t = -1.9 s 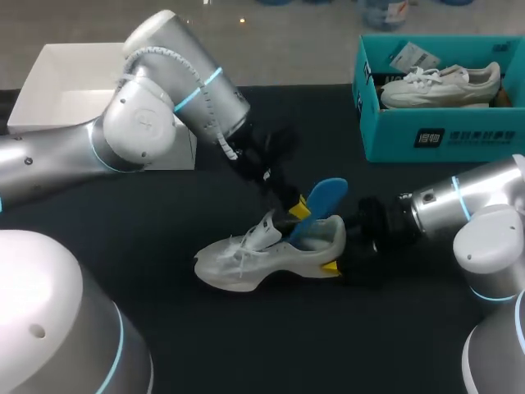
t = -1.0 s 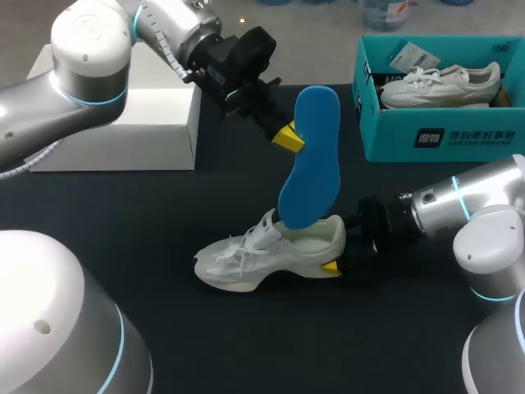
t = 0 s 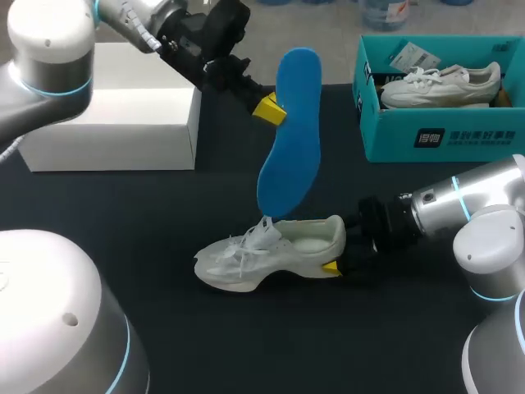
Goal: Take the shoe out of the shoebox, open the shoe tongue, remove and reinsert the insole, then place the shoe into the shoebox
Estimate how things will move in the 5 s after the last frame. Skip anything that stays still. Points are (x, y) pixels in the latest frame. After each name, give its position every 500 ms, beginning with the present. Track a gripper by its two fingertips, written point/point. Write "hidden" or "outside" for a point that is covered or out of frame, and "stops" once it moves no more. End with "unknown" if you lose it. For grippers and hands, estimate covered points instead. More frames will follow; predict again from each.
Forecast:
blue and black insole: (292, 134) (295, 149) (312, 147) stops
robot's left gripper: (283, 118)/(283, 119) (281, 128)/(281, 129) (296, 127)/(295, 127) stops
robot's right gripper: (323, 269)/(321, 239) (323, 269)/(321, 239) (323, 269)/(321, 239) (323, 269)/(321, 239) (325, 269)/(325, 238) (329, 261)/(331, 232) (333, 253)/(336, 223) (332, 253)/(338, 220) (337, 246)/(340, 213) (333, 244)/(335, 211) (332, 244)/(334, 211)

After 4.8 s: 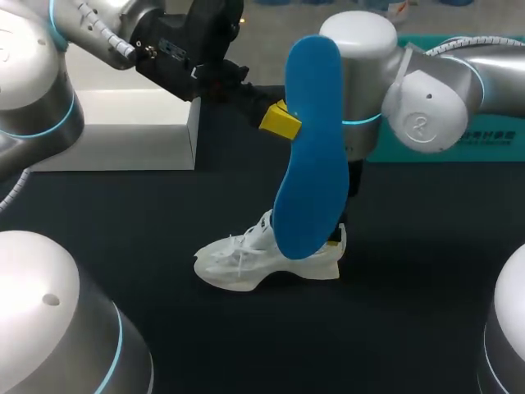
white sneaker: (271, 254) (271, 254) (271, 254) (267, 246) (264, 239) (260, 231) (278, 226) (289, 221) (290, 216) (288, 217) (290, 220)
robot's right gripper: (332, 244)/(334, 211) (329, 228)/(328, 195) (303, 232)/(304, 201) (289, 236)/(291, 211) (290, 227)/(290, 224) (282, 217)/(282, 216) (294, 219)/(296, 218) (300, 214)/(302, 214) (301, 216)/(303, 217) (298, 218)/(300, 218) (303, 228)/(305, 228)

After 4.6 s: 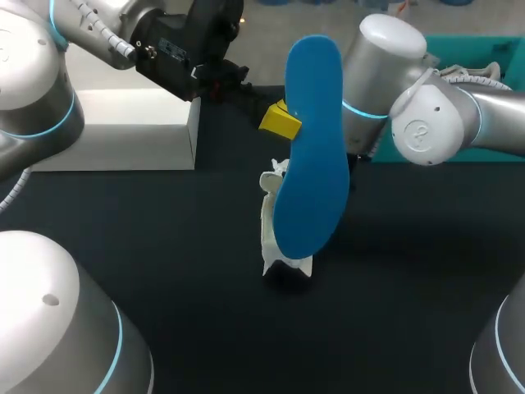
blue and black insole: (313, 149) (313, 149) (313, 149) (313, 149) (313, 149) (313, 149) (313, 149) (313, 149) (315, 145) (323, 117) (321, 102)
robot's left gripper: (297, 129)/(296, 130) (297, 129)/(296, 130) (297, 129)/(296, 130) (297, 129)/(296, 130) (297, 129)/(296, 130) (297, 129)/(296, 130) (297, 129)/(296, 130) (297, 129)/(296, 130) (297, 129)/(296, 130) (304, 101)/(304, 103) (311, 96)/(310, 98)
robot's right gripper: (298, 220)/(300, 220) (305, 229)/(306, 229) (303, 224)/(304, 224) (288, 212)/(311, 219) (313, 197)/(343, 216) (317, 152)/(335, 178) (350, 104)/(351, 139) (364, 81)/(363, 118) (361, 73)/(361, 111) stops

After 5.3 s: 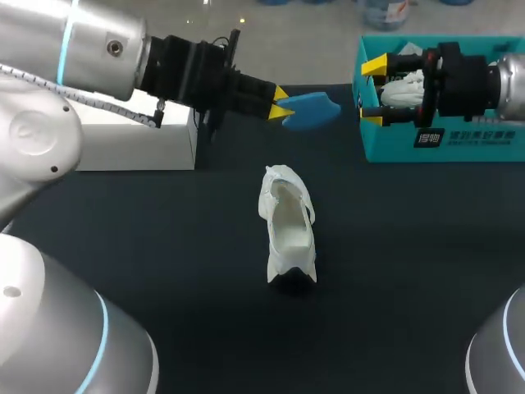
blue and black insole: (309, 111) (306, 114) (317, 117) (332, 121) (336, 124) (336, 127) (336, 130) (333, 132) (328, 133) (325, 134) (324, 134)
robot's left gripper: (293, 108)/(292, 110) (287, 110)/(287, 112) (303, 119)/(302, 120) (322, 130)/(321, 131) (332, 124)/(331, 126) (335, 94)/(313, 121) (334, 78)/(294, 105) (334, 63)/(286, 89) (330, 73)/(282, 95) (342, 68)/(290, 81) (340, 64)/(287, 73)
robot's right gripper: (361, 73)/(360, 111) (358, 67)/(354, 104) (348, 69)/(346, 99) (344, 79)/(342, 98) (343, 86)/(342, 88) (342, 97)/(342, 99) (338, 99)/(339, 101) (337, 100)/(337, 103) (332, 101)/(332, 103) (326, 104)/(326, 106) (326, 103)/(327, 105)

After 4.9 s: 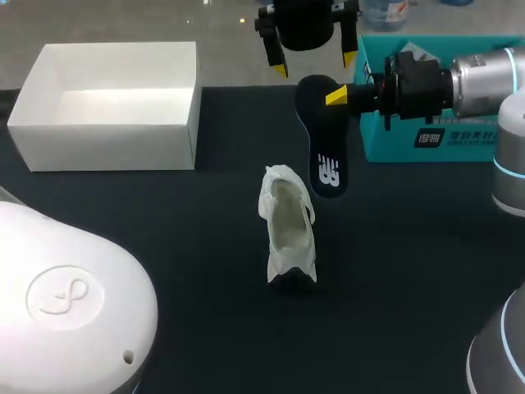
blue and black insole: (324, 135) (324, 133) (324, 134) (325, 135) (324, 135) (329, 134) (332, 129) (331, 117) (329, 111) (324, 110) (318, 111)
robot's left gripper: (342, 64)/(289, 73) (346, 64)/(292, 75) (346, 69)/(292, 80) (344, 80)/(290, 85) (359, 68)/(304, 74) (341, 51)/(289, 71) (309, 65)/(265, 90) (307, 65)/(274, 101) (316, 63)/(292, 96) (319, 73)/(312, 86) (314, 85)/(313, 87)
robot's right gripper: (326, 102)/(327, 104) (327, 101)/(327, 103) (328, 102)/(328, 104) (327, 104)/(327, 106) (326, 104)/(326, 106) (335, 103)/(335, 105) (333, 97)/(333, 99) (340, 77)/(339, 79) (332, 71)/(332, 73) (324, 74)/(324, 76) (323, 75)/(323, 80)

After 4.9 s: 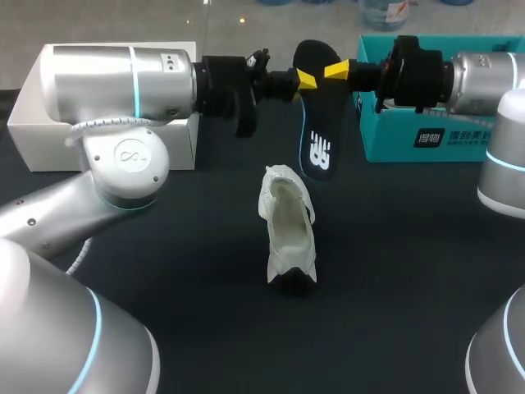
blue and black insole: (320, 110) (311, 117) (295, 130) (294, 130) (292, 137) (284, 157) (270, 140) (272, 139) (273, 138) (281, 163) (285, 172)
robot's left gripper: (314, 84)/(313, 86) (303, 93)/(301, 96) (286, 108)/(284, 111) (284, 108)/(282, 111) (284, 108)/(283, 112) (272, 142)/(271, 146) (260, 137)/(259, 140) (261, 135)/(259, 139) (261, 136)/(260, 139) (274, 161)/(273, 165) (278, 171)/(276, 174)
robot's right gripper: (324, 74)/(324, 76) (334, 94)/(338, 121) (374, 136)/(387, 171) (401, 151)/(418, 186) stops

